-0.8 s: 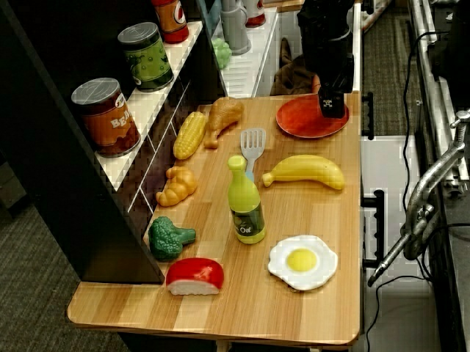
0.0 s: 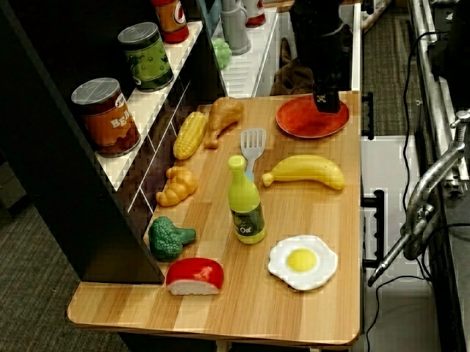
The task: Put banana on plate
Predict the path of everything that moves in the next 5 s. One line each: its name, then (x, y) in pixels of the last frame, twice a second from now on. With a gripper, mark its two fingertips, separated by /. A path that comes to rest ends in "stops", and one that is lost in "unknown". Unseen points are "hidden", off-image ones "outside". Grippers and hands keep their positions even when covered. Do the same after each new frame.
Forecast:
yellow toy banana: (305, 170) (305, 170) (305, 170) (305, 170) (306, 169) (307, 167) (306, 155) (304, 127) (324, 103) (342, 83) (336, 79)
black robot gripper: (329, 112)/(326, 82) (316, 125)/(314, 93) (303, 138)/(301, 105) (294, 155)/(293, 122) (297, 169)/(295, 137) (302, 182)/(299, 150) (304, 178)/(302, 148) (303, 148)/(301, 122) (323, 122)/(321, 98) (342, 101)/(339, 78) (336, 96)/(333, 75)

